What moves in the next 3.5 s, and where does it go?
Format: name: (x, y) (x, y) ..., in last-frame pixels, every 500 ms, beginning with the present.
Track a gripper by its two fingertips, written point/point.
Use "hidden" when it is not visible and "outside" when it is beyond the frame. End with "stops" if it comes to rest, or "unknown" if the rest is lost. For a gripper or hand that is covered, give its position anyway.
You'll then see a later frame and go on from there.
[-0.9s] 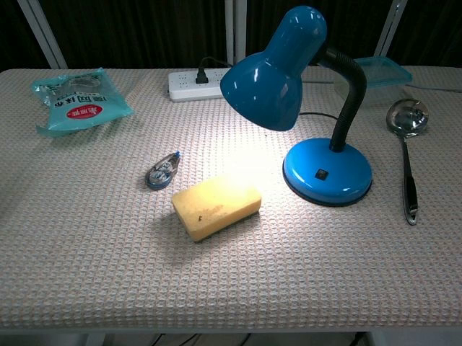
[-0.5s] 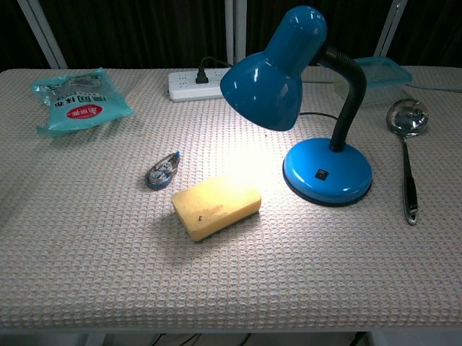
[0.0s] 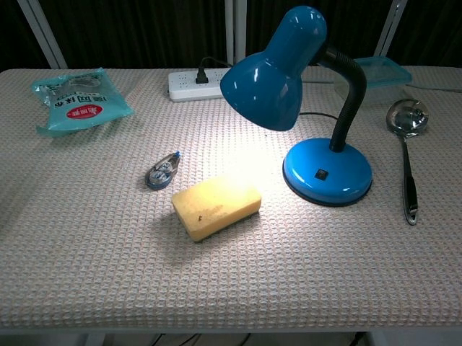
right gripper: outside outside outside (354, 143)/(395, 194) (326, 158)/(367, 199) (319, 167)/(360, 205) (319, 171)/(361, 210) (320, 174)/(362, 212)

